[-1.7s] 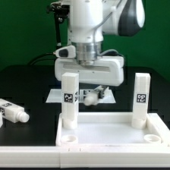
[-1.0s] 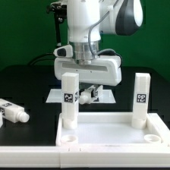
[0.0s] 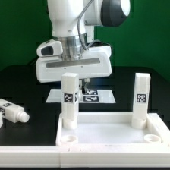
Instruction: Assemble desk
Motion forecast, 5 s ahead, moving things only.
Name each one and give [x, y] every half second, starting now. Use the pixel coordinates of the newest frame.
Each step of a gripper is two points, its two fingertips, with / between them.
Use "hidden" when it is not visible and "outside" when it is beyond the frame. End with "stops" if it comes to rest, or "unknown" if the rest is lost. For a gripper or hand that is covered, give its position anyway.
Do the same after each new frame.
white desk leg: [76, 90] [62, 91] [47, 92] [43, 93] [42, 94] [45, 95] [53, 97] stops
gripper: [71, 94]/[81, 93] [66, 91]/[74, 88] [54, 93]/[57, 89] [52, 93]/[53, 89] [49, 92]/[46, 89] [57, 93]/[52, 90] [65, 94]/[59, 91] [68, 97]/[57, 90] [63, 86]/[54, 77] [57, 85]/[55, 76] [38, 85]/[49, 78]

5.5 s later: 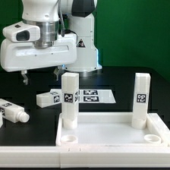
white desk leg: [54, 98] [54, 98] [54, 98] [54, 98] [54, 98] [54, 98] [54, 98] [54, 98] [53, 92] [45, 82] [31, 78]
gripper: [29, 84]/[52, 80] [26, 84]/[51, 83] [32, 89]/[51, 90] [35, 88]/[51, 91] [39, 88]/[54, 90] [32, 92]/[45, 95] [34, 94]/[45, 99] [38, 97]/[46, 101] [37, 90]/[42, 92] [34, 80]/[40, 80] [13, 56]/[22, 53]

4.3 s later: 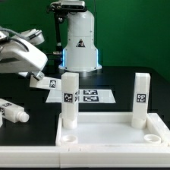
white desk leg: [51, 83] [37, 80] [22, 76] [53, 72] [90, 73] [115, 77] [132, 83] [159, 92] [158, 104] [158, 109] [158, 113]
gripper: [33, 79]/[39, 79] [15, 65]/[23, 63] [10, 59]/[19, 56] [54, 39]/[69, 37] [61, 43]/[77, 41] [108, 48]/[124, 47] [139, 58]/[155, 58] [155, 64]/outside [155, 77]/outside [155, 81]/outside [154, 87]/[168, 86]

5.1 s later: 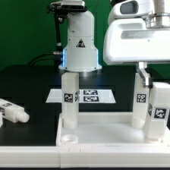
gripper: [154, 87]/[168, 86] [140, 90]/outside [138, 93]/outside [149, 94]/[165, 94] [149, 93]/[163, 96] [151, 93]/[158, 97] [138, 93]/outside [140, 96]/outside [149, 95]/[165, 95] [154, 94]/[164, 97] [153, 94]/[162, 97]

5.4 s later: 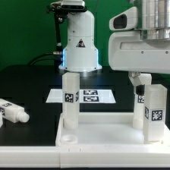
gripper: [144, 94]/outside [138, 97]/outside [148, 97]/[164, 98] [150, 95]/[159, 98] [154, 96]/[157, 99] [152, 99]/outside [138, 98]/outside [147, 98]/[164, 99] [154, 96]/[161, 100] [154, 96]/[160, 101] [148, 99]/outside

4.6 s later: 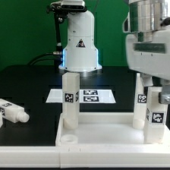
white desk leg: [156, 116] [156, 116] [156, 116] [155, 116] [154, 116] [155, 116] [149, 115] stops
white desk top: [108, 131] [108, 131] [108, 131] [108, 131] [107, 130] [107, 130] [104, 129] stops
gripper: [153, 97]/[163, 101] [147, 99]/outside [143, 100]/outside [149, 98]/[165, 100] [152, 96]/[160, 100] [158, 98]/[159, 101] [157, 97]/[153, 102] [144, 75]/[146, 75] [144, 76]/[147, 76] [97, 64]/[110, 59] [85, 64]/[109, 58]

